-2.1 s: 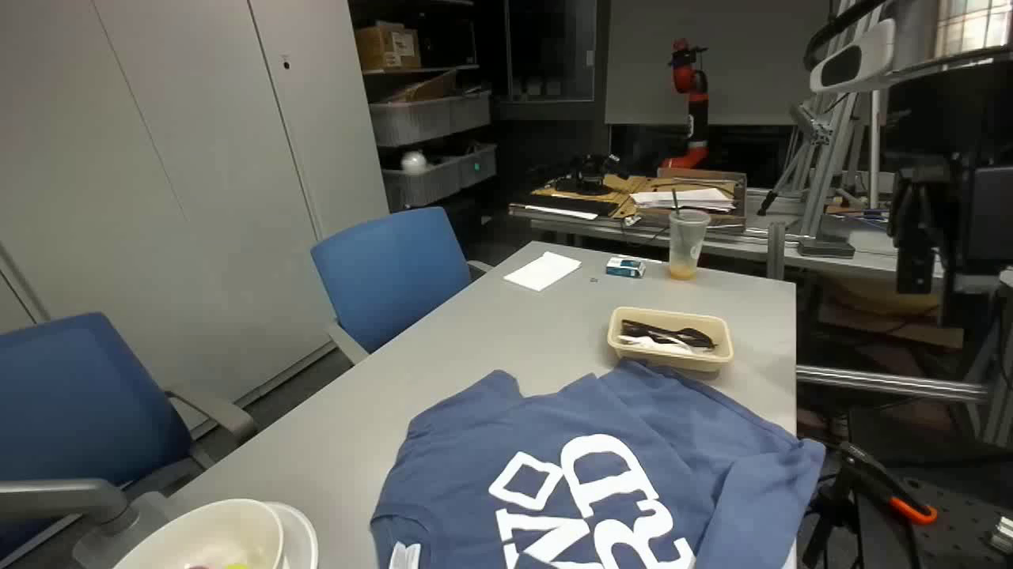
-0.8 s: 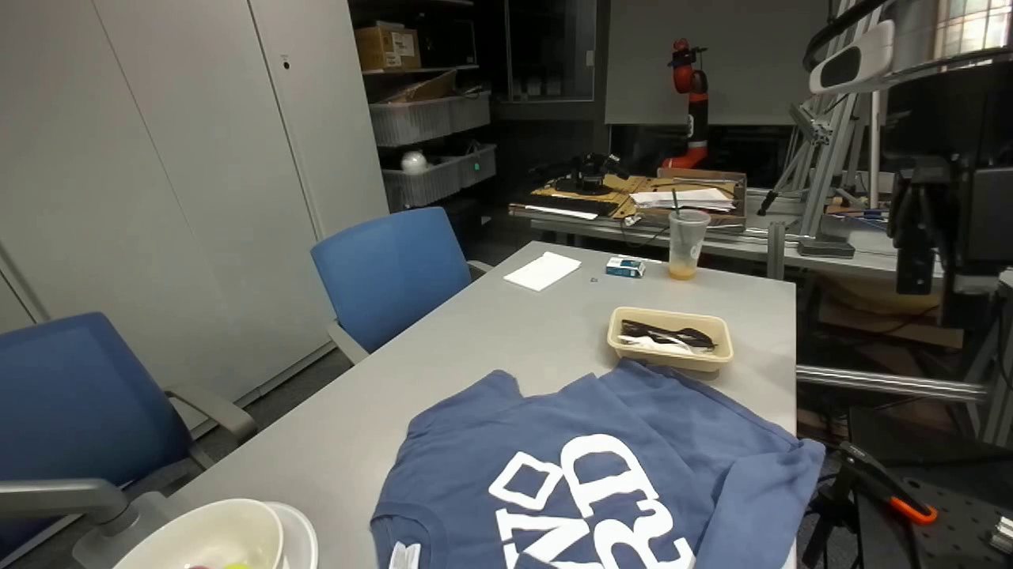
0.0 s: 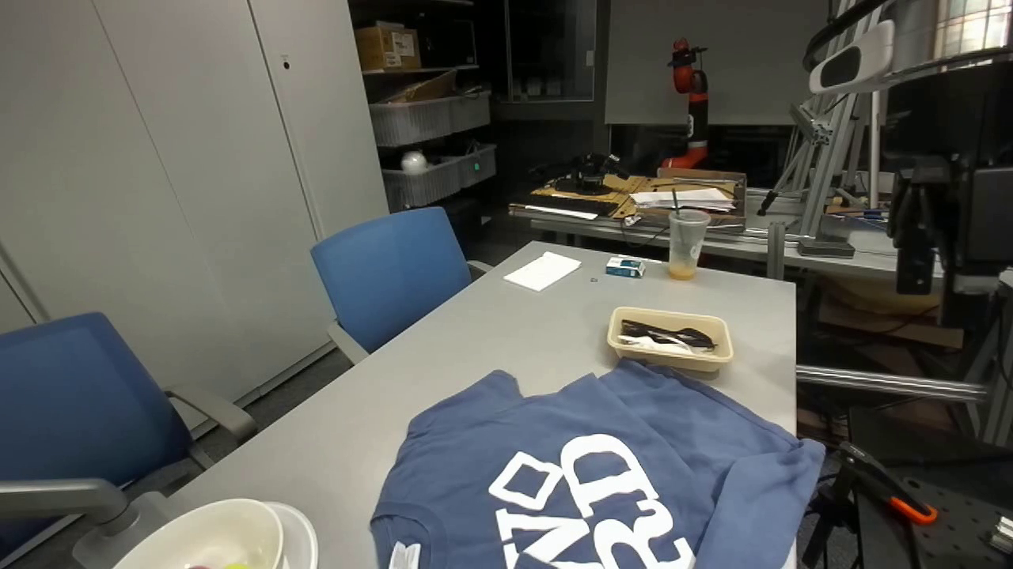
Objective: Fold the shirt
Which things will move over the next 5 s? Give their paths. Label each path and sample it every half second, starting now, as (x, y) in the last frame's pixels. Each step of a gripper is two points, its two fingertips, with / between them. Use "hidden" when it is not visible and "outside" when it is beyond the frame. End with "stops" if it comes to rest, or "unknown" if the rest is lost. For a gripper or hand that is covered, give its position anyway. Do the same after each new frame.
gripper: (912, 290)/(956, 322) (882, 283)/(912, 313) (813, 259)/(806, 283) (781, 290)/(761, 312) (778, 302)/(757, 326) (780, 331)/(756, 355) (768, 359)/(728, 369) (782, 401)/(733, 405) (787, 414)/(737, 419) (787, 428)/(730, 427) (785, 436)/(723, 426)

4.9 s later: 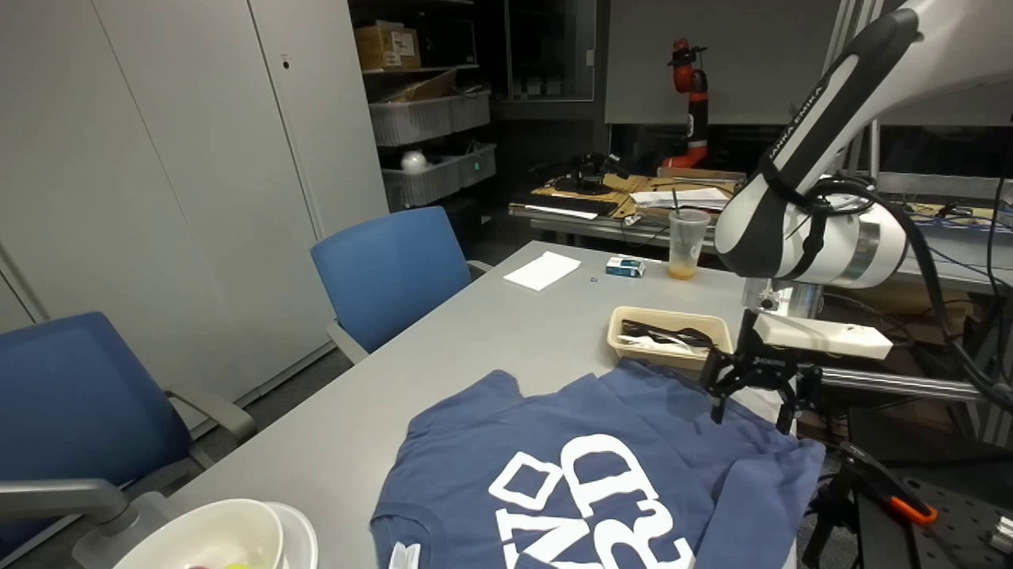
gripper: (782, 431)/(721, 423) (797, 452)/(732, 443) (798, 446)/(733, 441) (803, 432)/(739, 436) (803, 428)/(739, 433) (802, 420)/(740, 426) (790, 411)/(731, 422) (787, 386)/(746, 411) (773, 390)/(755, 427) (754, 407)/(759, 453) (752, 405)/(757, 451)

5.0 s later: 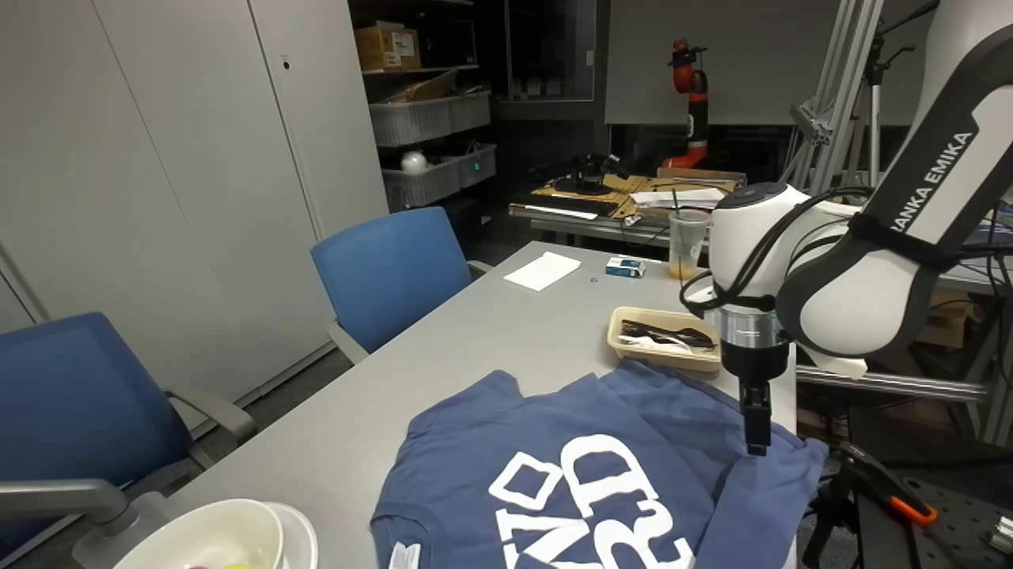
blue printed shirt: (598, 490) (598, 490) (598, 490) (598, 488) (598, 485) (587, 484) (567, 484) (552, 488) (542, 491) stops
gripper: (752, 405)/(757, 451) (756, 420)/(767, 468) (763, 422)/(779, 470) (769, 435)/(777, 455) (773, 444)/(773, 445) (718, 426)/(718, 427) (650, 415)/(650, 416) (611, 461)/(611, 463) outside outside outside

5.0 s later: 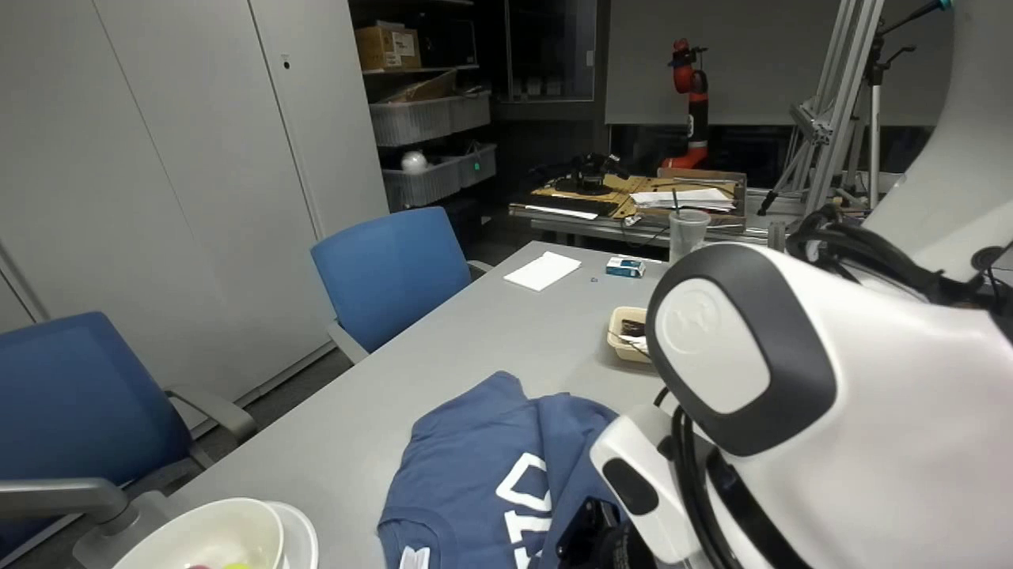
gripper: outside (601, 519)/outside (672, 448)/(703, 525) (676, 419)/(710, 488) (668, 405)/(695, 472) (656, 397)/(676, 463) (670, 420)/(689, 485) (676, 451)/(693, 512) (675, 473)/(681, 501) (654, 464)/(654, 464) (617, 401)/(617, 401)

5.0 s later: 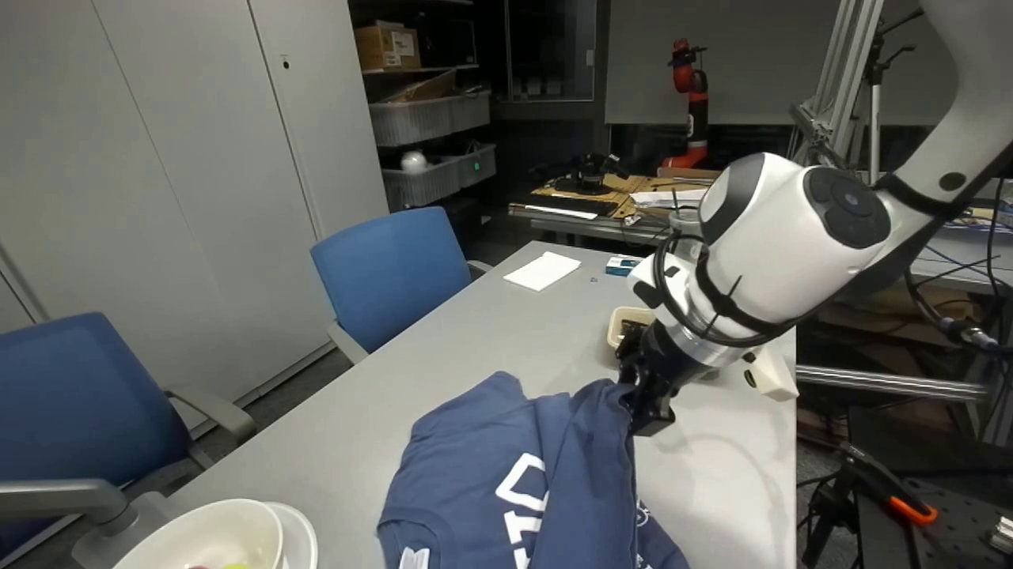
gripper: (617, 401)/(617, 401) (516, 381)/(516, 381) (421, 371)/(421, 371) (435, 365)/(434, 366) (460, 349)/(436, 378) (539, 352)/(507, 410) (631, 381)/(623, 449) (651, 432)/(661, 506) (652, 437)/(663, 511) (652, 440)/(663, 516) (639, 446)/(652, 527)

